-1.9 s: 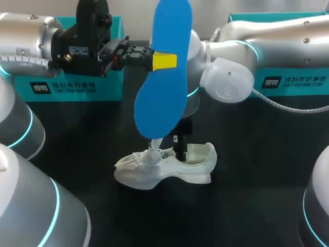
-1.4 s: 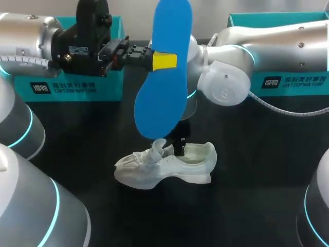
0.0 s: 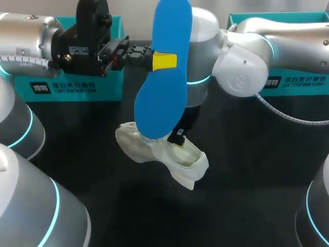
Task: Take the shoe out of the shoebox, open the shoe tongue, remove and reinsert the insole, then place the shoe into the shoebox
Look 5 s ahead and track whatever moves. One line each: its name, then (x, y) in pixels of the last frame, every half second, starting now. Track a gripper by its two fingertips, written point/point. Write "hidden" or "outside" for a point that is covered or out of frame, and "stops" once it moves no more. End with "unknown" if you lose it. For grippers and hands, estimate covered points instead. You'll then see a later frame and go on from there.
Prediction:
white sneaker: (162, 151) (165, 155) (167, 157) (166, 158) (167, 160) (167, 161) (168, 161) stops
blue and black insole: (165, 71) (149, 73) (134, 77) (126, 84) (125, 88) (125, 92) stops
robot's left gripper: (176, 63)/(176, 64) (168, 55)/(167, 56) (142, 68)/(142, 69) (136, 72)/(135, 73) (137, 78)/(136, 78) (134, 83)/(133, 84) stops
robot's right gripper: (180, 150)/(180, 149) (178, 151)/(179, 150) (178, 160)/(179, 159) (176, 160)/(177, 160) (178, 169)/(179, 169) (177, 170)/(178, 170) (180, 171)/(181, 171) (177, 171)/(187, 171) (161, 155)/(189, 157) (177, 150)/(202, 152) (182, 126)/(205, 135)

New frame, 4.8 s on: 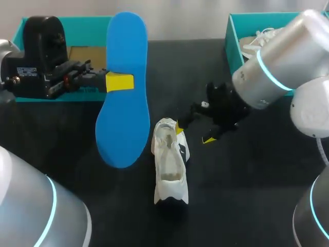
blue and black insole: (124, 93) (124, 93) (123, 85) (119, 70) (122, 75) (133, 90) (132, 81) (139, 89) (148, 89) (156, 90) (162, 90)
robot's left gripper: (133, 84)/(132, 85) (133, 84)/(132, 85) (132, 80)/(131, 81) (127, 72)/(127, 74) (130, 77)/(130, 80) (139, 93)/(139, 96) (136, 83)/(137, 85) (144, 92)/(145, 94) (151, 98)/(152, 100) (162, 100)/(162, 101) (171, 101)/(171, 103)
robot's right gripper: (176, 137)/(201, 144) (195, 115)/(214, 129) (202, 101)/(213, 118) (199, 89)/(208, 107) (198, 89)/(206, 108) (197, 80)/(203, 102) (196, 76)/(201, 100) (196, 71)/(201, 96) (194, 68)/(198, 94) (187, 71)/(192, 95) (177, 75)/(181, 98)

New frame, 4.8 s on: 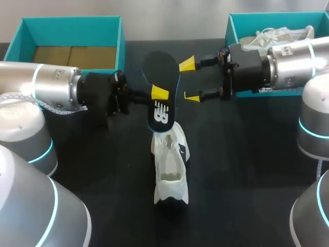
blue and black insole: (161, 90) (165, 91) (168, 92) (170, 92) (170, 91) (172, 94) (172, 102) (171, 105) stops
robot's left gripper: (167, 100)/(167, 101) (174, 103)/(174, 104) (176, 102)/(176, 103) (177, 102)/(177, 104) (179, 103)/(178, 104) (169, 94)/(168, 106) (145, 74)/(136, 100) (141, 68)/(127, 93) (167, 48)/(143, 73) (180, 39)/(148, 57) (191, 40)/(156, 50)
robot's right gripper: (180, 73)/(184, 97) (174, 82)/(178, 99) (172, 87)/(174, 95) (171, 88)/(172, 93) (169, 90)/(170, 91) (171, 91)/(171, 93) (171, 101)/(171, 103) (170, 105)/(170, 106) stops

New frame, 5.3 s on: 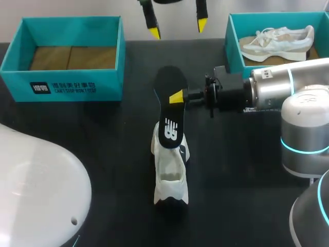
robot's left gripper: (196, 36)/(160, 42) (177, 44)/(143, 54) (157, 53)/(128, 71) (149, 51)/(130, 75) (135, 64)/(121, 89) (125, 71)/(121, 96) (139, 82)/(137, 106) (159, 84)/(157, 106) (171, 88)/(171, 101) (176, 89)/(175, 99) (178, 92)/(178, 97)

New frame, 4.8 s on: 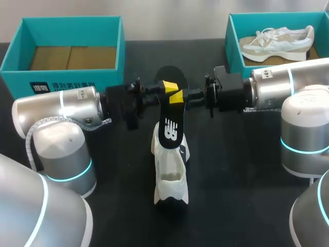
blue and black insole: (171, 105) (164, 108) (158, 111) (152, 115) (147, 124) (142, 134) (141, 147) (141, 162) (138, 172) (142, 177) (146, 178)
robot's left gripper: (177, 91)/(177, 98) (178, 93)/(178, 95) (175, 93)/(175, 95) (158, 101)/(158, 103) (152, 102)/(152, 104) (153, 120)/(153, 123) (150, 129)/(151, 132) (156, 153)/(156, 156) (155, 162)/(155, 164) (158, 174)/(158, 176) (162, 173)/(162, 175)
robot's right gripper: (170, 105)/(170, 106) (170, 105)/(170, 106) (172, 100)/(177, 113) (191, 108)/(201, 118) (193, 110)/(204, 115) (196, 134)/(206, 124) (195, 139)/(203, 123) (198, 167)/(201, 141) (200, 171)/(202, 145) (197, 180)/(197, 153) (191, 182)/(191, 155)

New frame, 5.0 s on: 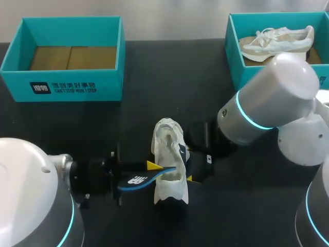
blue and black insole: (146, 178) (149, 180) (151, 182) (152, 183) (154, 183) (155, 183) (158, 184) (161, 185) (162, 184) (162, 183) (162, 181)
robot's left gripper: (162, 173)/(162, 175) (164, 175)/(164, 177) (166, 176)/(166, 179) (169, 177)/(169, 180) (171, 178)/(171, 181) (172, 178)/(172, 181) (174, 179)/(174, 181) (177, 179)/(177, 182) (175, 178)/(175, 180) (172, 178)/(172, 180) (172, 175)/(172, 178)
robot's right gripper: (191, 182)/(191, 155) (186, 183)/(187, 157) (184, 186)/(186, 160) (187, 190)/(188, 164) (189, 191)/(188, 164) stops

